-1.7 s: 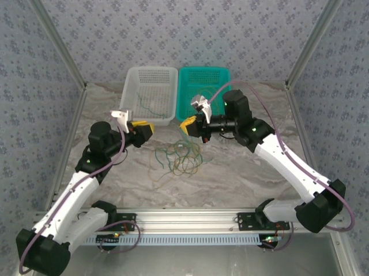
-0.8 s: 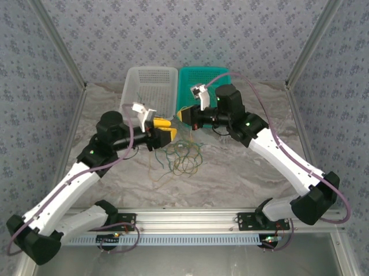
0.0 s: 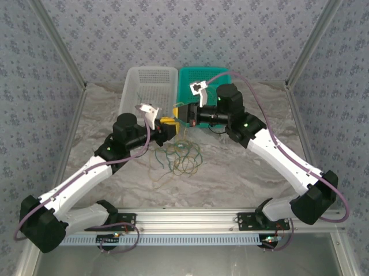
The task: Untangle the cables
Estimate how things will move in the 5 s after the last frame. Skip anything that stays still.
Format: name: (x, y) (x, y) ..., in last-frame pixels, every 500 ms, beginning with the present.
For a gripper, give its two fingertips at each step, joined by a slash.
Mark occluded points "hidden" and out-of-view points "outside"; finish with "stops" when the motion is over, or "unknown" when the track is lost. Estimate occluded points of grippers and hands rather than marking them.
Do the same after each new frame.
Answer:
green cable: (176, 124) (160, 112) (141, 106) (117, 102) (99, 97) (120, 91) (141, 86) (154, 88) (156, 92) (163, 86) (160, 91)
yellow cable: (183, 124) (201, 115) (212, 111) (237, 115) (265, 123) (263, 122) (261, 121) (255, 121) (246, 125) (239, 126) (232, 117)
robot's left gripper: (175, 121)/(179, 124) (154, 118)/(154, 118) (116, 117)/(116, 117) (105, 110)/(105, 110) (101, 102)/(101, 102) (108, 78)/(108, 78) (130, 73)/(130, 73) (153, 92)/(153, 92) (153, 104)/(153, 104) (149, 99)/(157, 98) (139, 84)/(149, 83)
robot's right gripper: (173, 111)/(174, 111) (203, 107)/(204, 107) (238, 111)/(238, 111) (252, 109)/(253, 109) (263, 108)/(264, 108) (260, 109)/(261, 109) (257, 109)/(257, 110) (254, 110)/(255, 110) (250, 110)/(251, 111) (246, 110)/(246, 110) (239, 103)/(240, 103)

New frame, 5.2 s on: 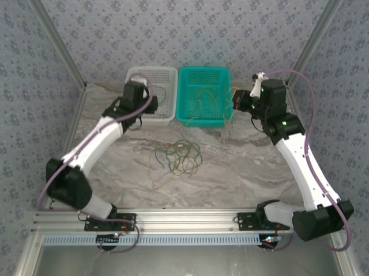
yellow cable: (229, 113) (214, 88) (200, 91) (197, 97) (199, 99) (200, 102) stops
green cable: (178, 151) (178, 151) (178, 151) (178, 151) (178, 151) (178, 151) (177, 151) (172, 150) (167, 149) (161, 149) (155, 149)
yellow cable: (171, 156) (171, 156) (171, 156) (171, 156) (171, 156) (171, 156) (171, 156) (167, 155) (161, 155) (154, 156) (148, 155)
yellow cable: (181, 167) (181, 167) (181, 167) (181, 167) (181, 167) (181, 167) (181, 167) (180, 167) (177, 168) (174, 168) (173, 168)
robot's left gripper: (142, 100)/(153, 100) (149, 129)/(160, 131) (132, 136)/(151, 135) (132, 137)/(149, 135) (147, 135)/(162, 137) (158, 153)/(172, 156) (163, 162)/(163, 162) (156, 148)/(156, 148) (151, 136)/(151, 136) (152, 141)/(152, 141) (139, 138)/(139, 138)
robot's right gripper: (235, 94)/(235, 94) (225, 45)/(226, 45) (207, 75)/(207, 75) (200, 75)/(212, 75) (200, 102)/(210, 101) (202, 148)/(210, 147) (198, 144)/(205, 143) (196, 139)/(203, 138) (190, 131)/(200, 127) (186, 138)/(195, 134) (194, 144)/(203, 142)

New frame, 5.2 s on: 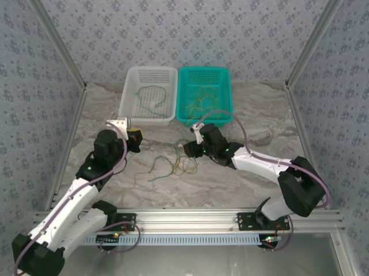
green cable: (153, 146) (153, 134) (153, 136) (152, 138) (153, 138) (161, 132) (170, 125) (172, 119) (174, 114) stops
yellow cable: (146, 152) (144, 144) (148, 144) (149, 145) (149, 145) (154, 143) (160, 139) (169, 135) (178, 131) (183, 130) (182, 132)
robot's left gripper: (140, 130)/(140, 130) (148, 115)/(148, 115) (153, 115)/(153, 115) (151, 115)/(151, 115) (152, 114)/(152, 114) (150, 114)/(150, 114) (138, 116)/(138, 116) (119, 119)/(119, 119) (121, 117)/(131, 120) (149, 109)/(164, 118) (148, 106)/(161, 114)
robot's right gripper: (186, 146)/(194, 143) (174, 138)/(183, 127) (167, 136)/(173, 120) (156, 140)/(158, 126) (156, 146)/(158, 132) (155, 143)/(156, 141) (173, 116)/(174, 115) (189, 113)/(189, 112) (184, 115)/(184, 115) (178, 117)/(178, 117) (176, 121)/(177, 120)

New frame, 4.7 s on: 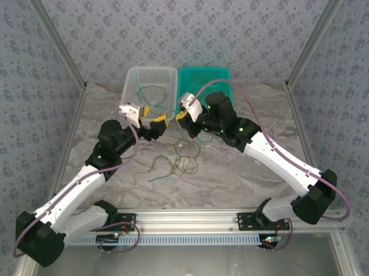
green cable: (173, 112) (173, 115) (171, 118) (170, 117) (153, 109) (152, 107) (150, 107) (143, 111) (138, 111) (134, 108) (130, 105)
yellow cable: (183, 131) (182, 132) (176, 134) (173, 132) (165, 126) (164, 124) (162, 122) (163, 122) (184, 118) (223, 113) (262, 108)
robot's left gripper: (149, 109)/(165, 116) (133, 104)/(145, 108) (149, 99)/(159, 105) (163, 101)/(163, 101) (148, 91)/(149, 91) (143, 89)/(144, 89) (142, 89)/(142, 89) (126, 101)/(126, 101) (118, 104)/(118, 104) (112, 105)/(113, 105) (101, 108)/(102, 107)
robot's right gripper: (177, 118)/(177, 118) (177, 122)/(178, 121) (173, 124)/(173, 123) (171, 122)/(172, 122) (179, 123)/(190, 111) (191, 141)/(203, 130) (173, 128)/(179, 121) (213, 108)/(213, 108) (257, 107)/(258, 107) (296, 110)/(297, 111) (323, 121)/(323, 122)

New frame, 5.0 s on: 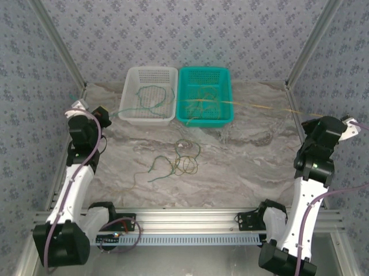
green cable: (130, 105) (124, 99) (123, 91) (139, 79) (153, 87) (153, 93) stops
yellow cable: (262, 108) (282, 123) (295, 135) (287, 134) (278, 133) (273, 132) (266, 130) (251, 106) (209, 57) (213, 63) (230, 82)
robot's left gripper: (101, 108)/(102, 107) (101, 95)/(101, 95) (108, 66)/(108, 65) (128, 61)/(129, 61) (148, 73)/(148, 73) (150, 89)/(150, 90) (147, 92)/(155, 94) (142, 63)/(163, 66) (150, 106)/(169, 112) (166, 106)/(183, 113) (160, 105)/(177, 109)
robot's right gripper: (323, 121)/(323, 122) (331, 131)/(331, 132) (311, 126)/(312, 126) (291, 117)/(292, 118) (278, 115)/(279, 116) (276, 114)/(276, 115) (267, 111)/(267, 111) (248, 63)/(248, 63) outside outside (230, 9)/(231, 9)

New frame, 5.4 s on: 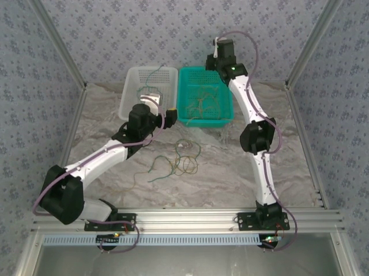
yellow cable: (220, 95) (217, 105) (217, 106) (217, 106) (217, 105) (217, 105) (211, 100) (206, 101) stops
robot's left gripper: (157, 106)/(174, 109) (157, 111)/(174, 114) (158, 114)/(174, 116) (157, 115)/(174, 117) (157, 116)/(174, 118) (156, 116)/(173, 117) (155, 121)/(171, 123) (145, 124)/(162, 125) (136, 141)/(153, 140) (160, 155)/(172, 157) (174, 161)/(175, 161)
robot's right gripper: (212, 58)/(212, 58) (211, 92)/(212, 92) (218, 89)/(234, 90) (249, 117)/(263, 118) (239, 127)/(253, 123) (243, 120)/(244, 120) (233, 97)/(234, 97) (209, 96)/(218, 93) (210, 97)/(224, 94) (200, 154)/(206, 151) (200, 152)/(206, 150)

